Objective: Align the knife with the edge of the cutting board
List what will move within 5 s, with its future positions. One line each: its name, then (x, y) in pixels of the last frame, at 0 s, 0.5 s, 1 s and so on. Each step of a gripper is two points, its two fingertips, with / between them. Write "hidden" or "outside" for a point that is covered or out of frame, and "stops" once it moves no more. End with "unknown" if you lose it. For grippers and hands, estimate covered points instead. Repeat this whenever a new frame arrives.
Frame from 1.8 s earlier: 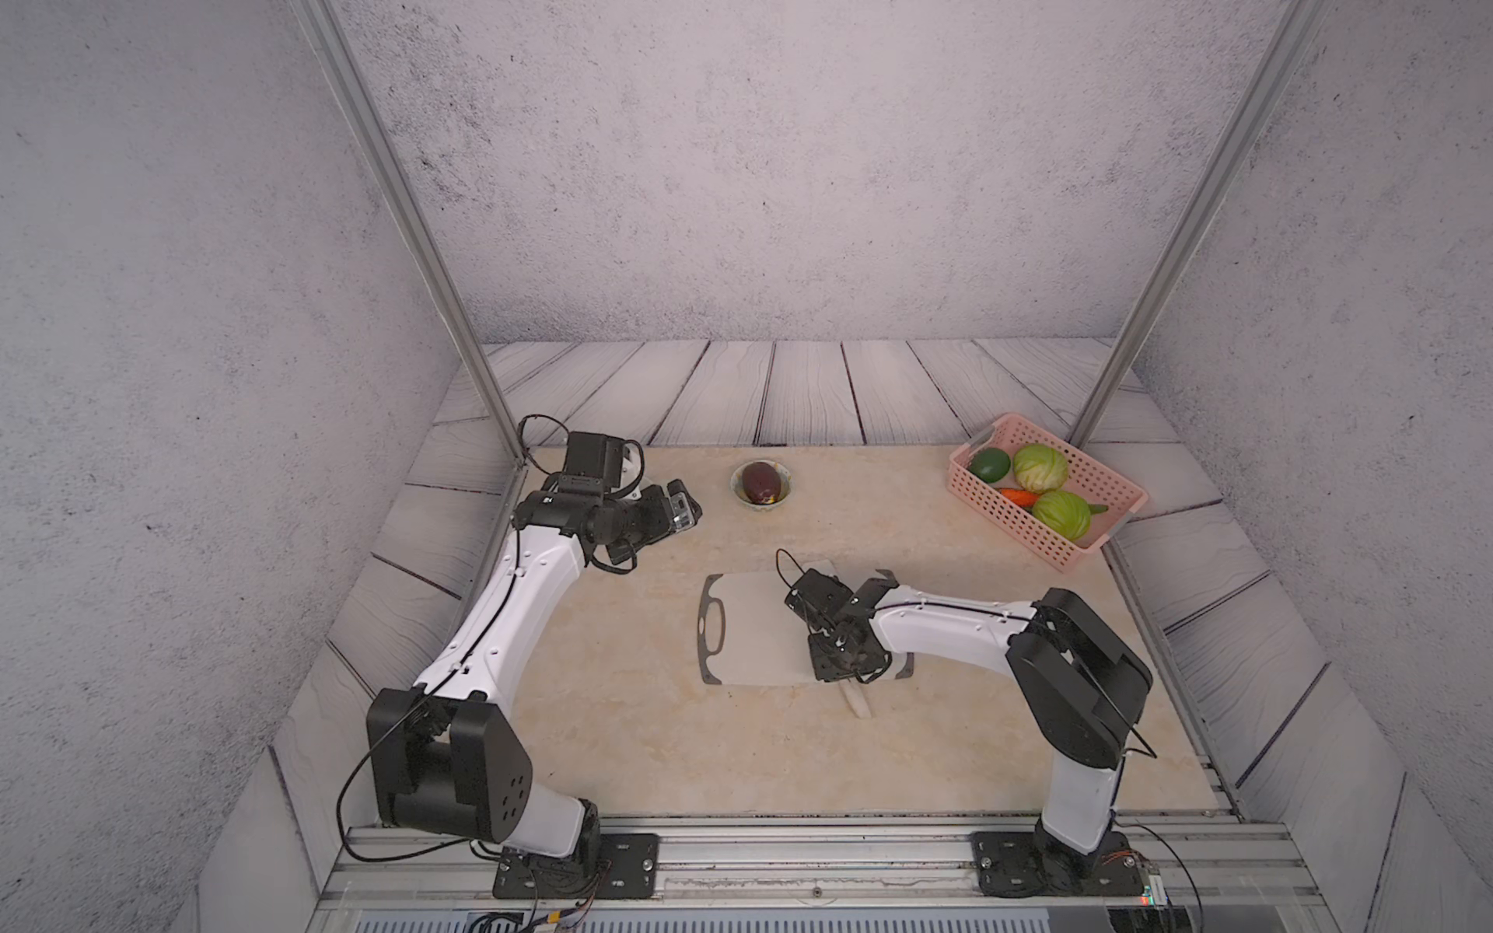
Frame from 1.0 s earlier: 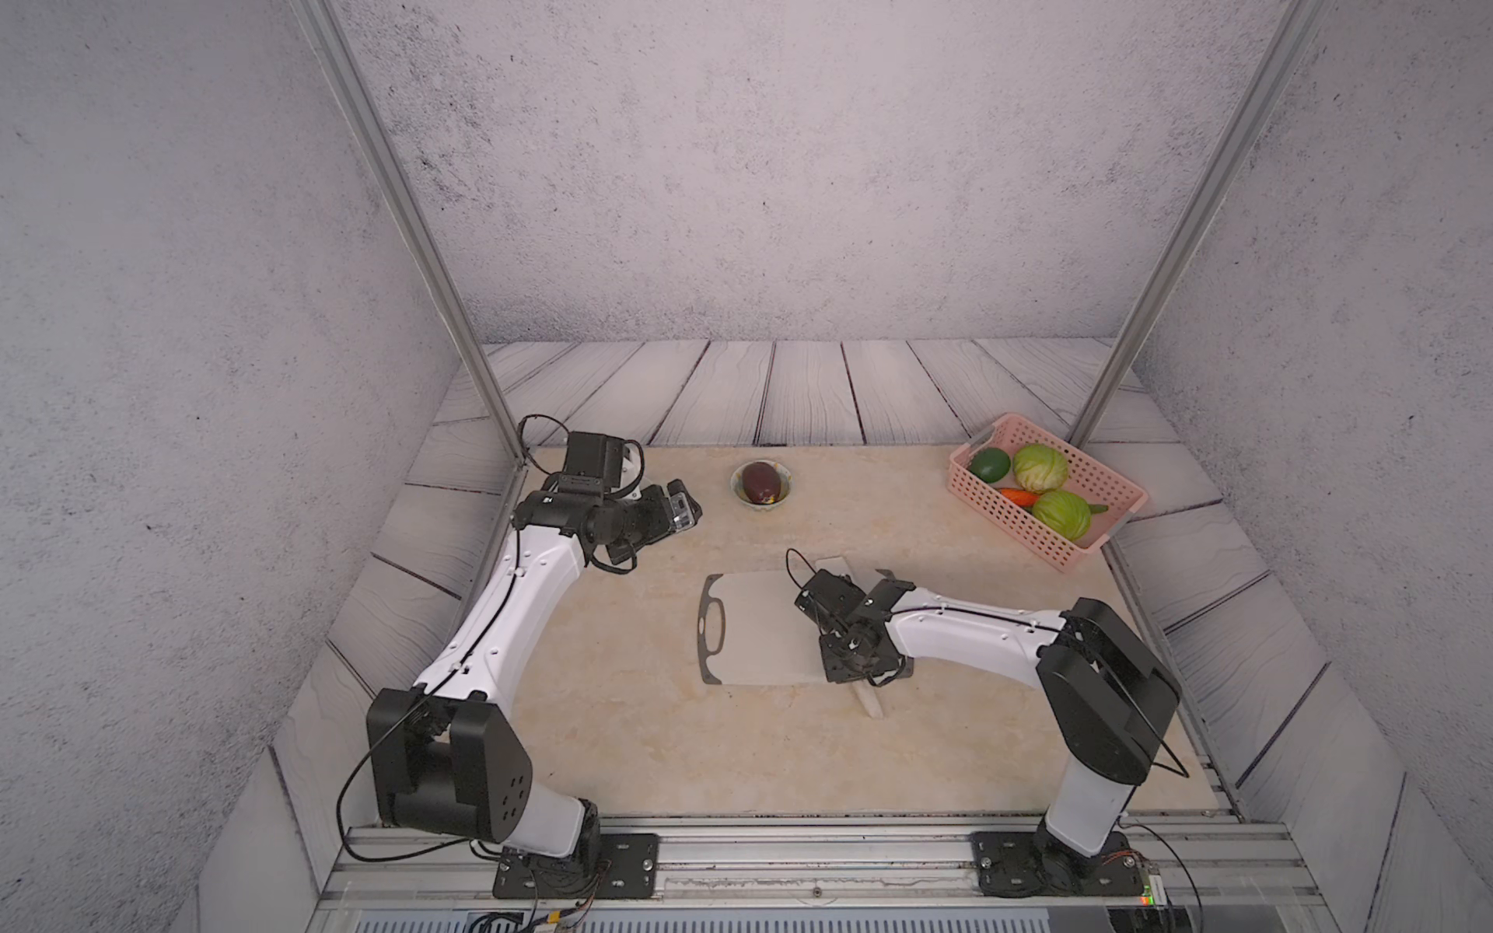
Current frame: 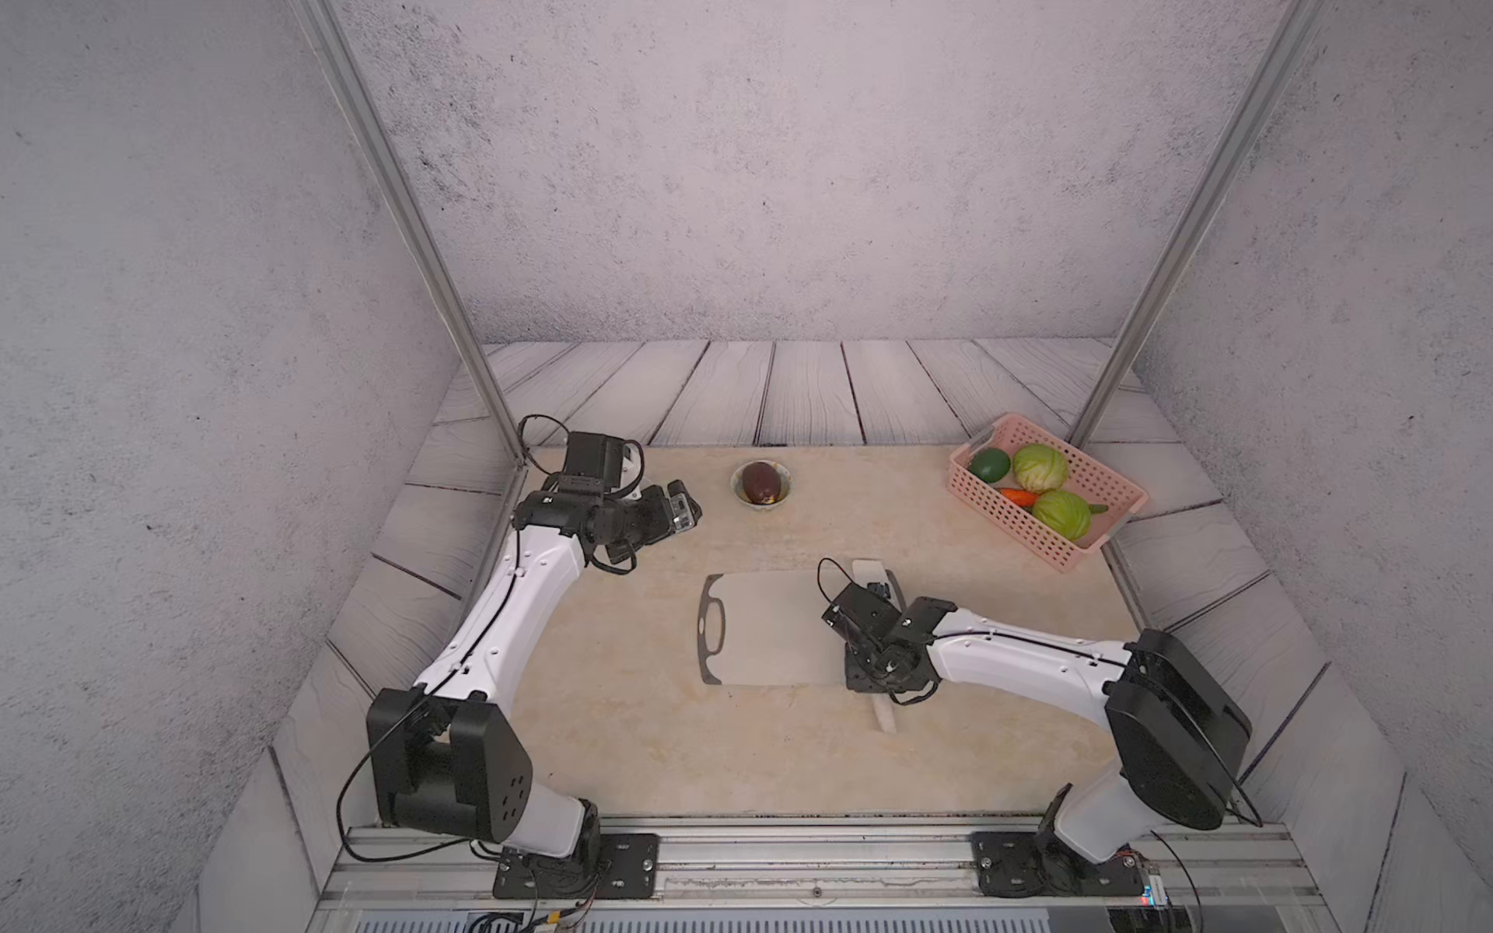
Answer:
robot's right gripper: (866, 672)/(878, 673) (867, 675)/(879, 676) (866, 678)/(878, 679) (857, 680)/(883, 683) (851, 689)/(883, 692) (858, 710)/(889, 711) (863, 715)/(880, 716) (871, 710)/(889, 711) (867, 699)/(885, 698) stops

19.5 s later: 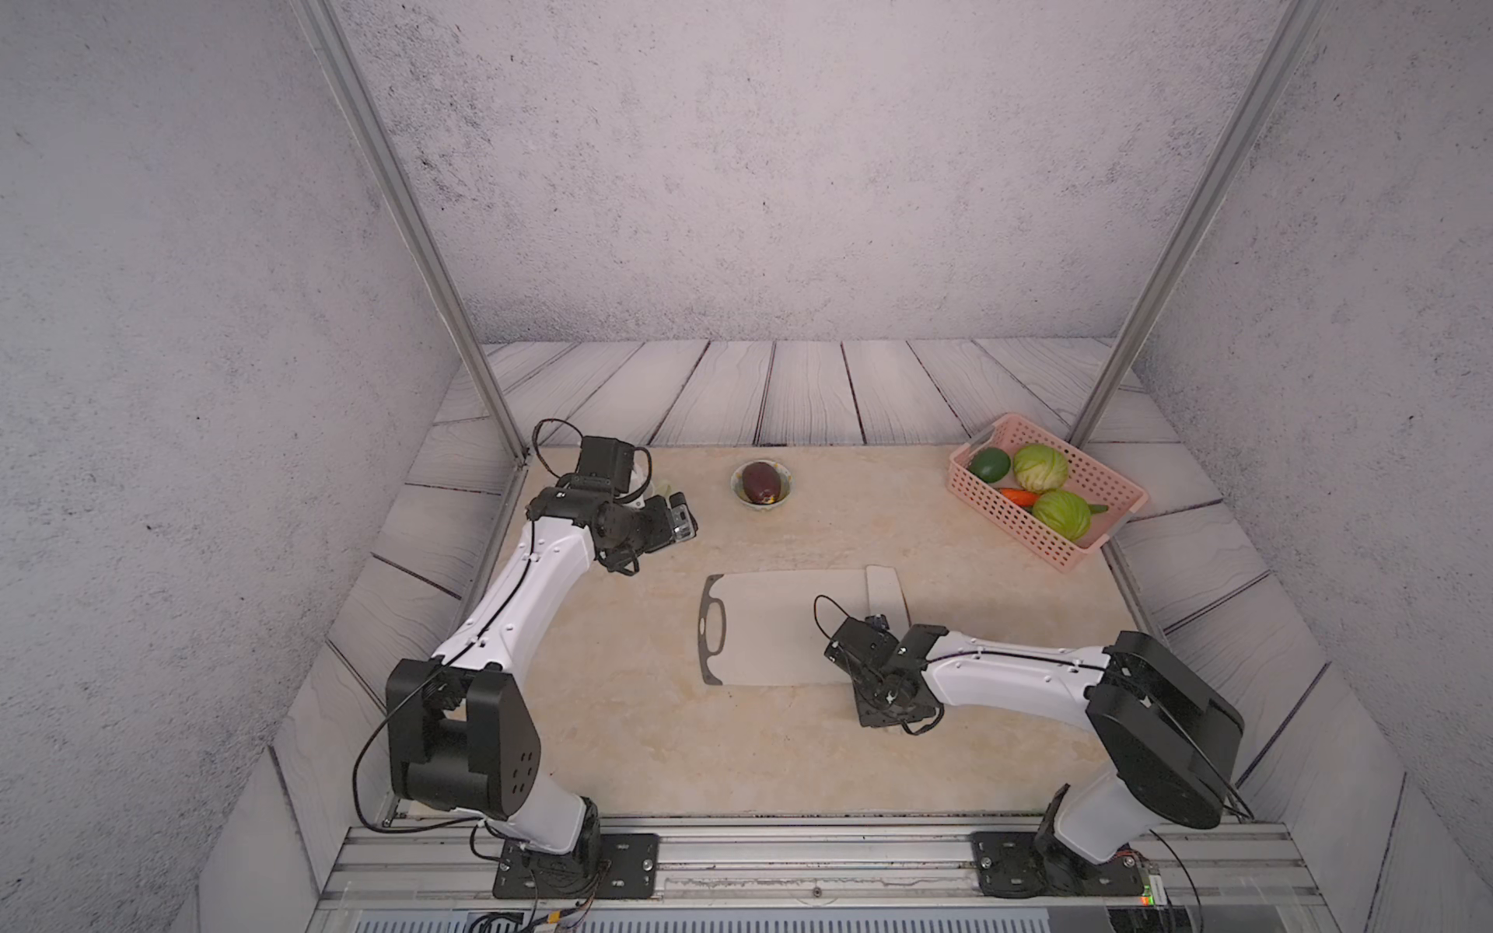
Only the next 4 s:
robot's left gripper: (642, 549)/(695, 526) (642, 549)/(695, 526) (642, 549)/(695, 526) (638, 547)/(691, 526) (587, 554)/(648, 539) (543, 572)/(606, 556) (548, 575)/(608, 565) (563, 578)/(620, 572) (567, 573)/(624, 568)
robot's right gripper: (878, 707)/(895, 705) (876, 707)/(898, 705) (864, 705)/(907, 701) (859, 676)/(921, 671) (955, 578)/(1016, 598) (1012, 585)/(1069, 617) (1025, 577)/(1082, 606) (1017, 563)/(1076, 583) (981, 567)/(1038, 574)

